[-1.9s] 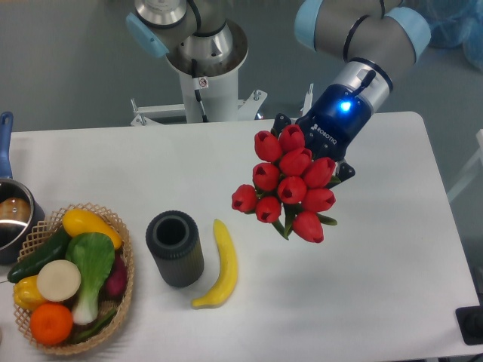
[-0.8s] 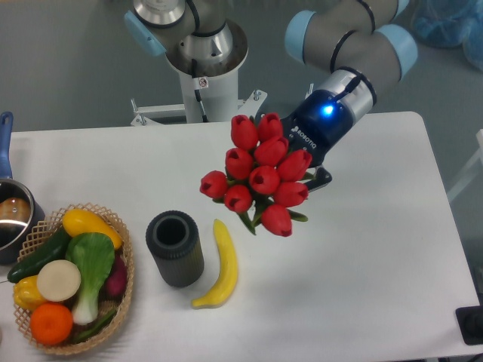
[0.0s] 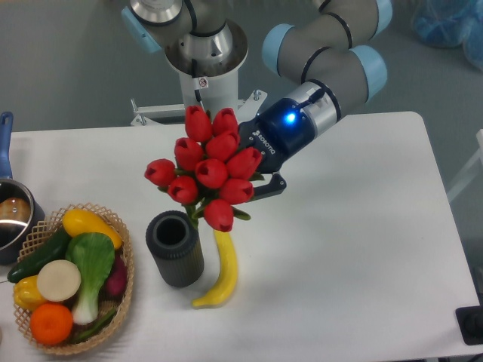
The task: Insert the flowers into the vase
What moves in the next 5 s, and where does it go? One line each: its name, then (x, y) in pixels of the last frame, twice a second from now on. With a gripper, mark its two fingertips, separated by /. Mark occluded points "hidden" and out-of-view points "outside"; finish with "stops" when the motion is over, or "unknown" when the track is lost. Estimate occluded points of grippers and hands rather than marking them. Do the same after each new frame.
red tulip bouquet: (207, 168) (173, 164) (154, 163) (154, 169) (153, 176) (151, 179) (150, 180) (149, 181) (151, 186) (156, 193) (158, 199)
gripper: (208, 202)/(190, 179) (176, 202)/(160, 178) (160, 203)/(145, 178) (158, 206)/(144, 182) (158, 212)/(144, 188) (158, 215)/(144, 192) (156, 215)/(143, 193) (156, 216)/(143, 194) (157, 219)/(144, 197) (164, 225)/(150, 203) (165, 229)/(152, 208)

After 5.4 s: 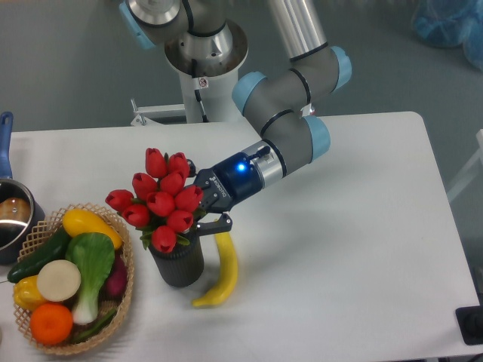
red tulip bouquet: (159, 203) (160, 206) (161, 208) (161, 209) (160, 211) (160, 212) (162, 214) (159, 218) (155, 221) stops
gripper: (166, 232)/(153, 211) (167, 235)/(154, 214) (167, 237)/(154, 216) (168, 237)/(154, 215) (170, 240)/(154, 214) (173, 242)/(154, 211) (178, 244)/(155, 207) (182, 244)/(157, 204) (189, 245)/(163, 206) (214, 233)/(186, 198) (264, 186)/(224, 159)

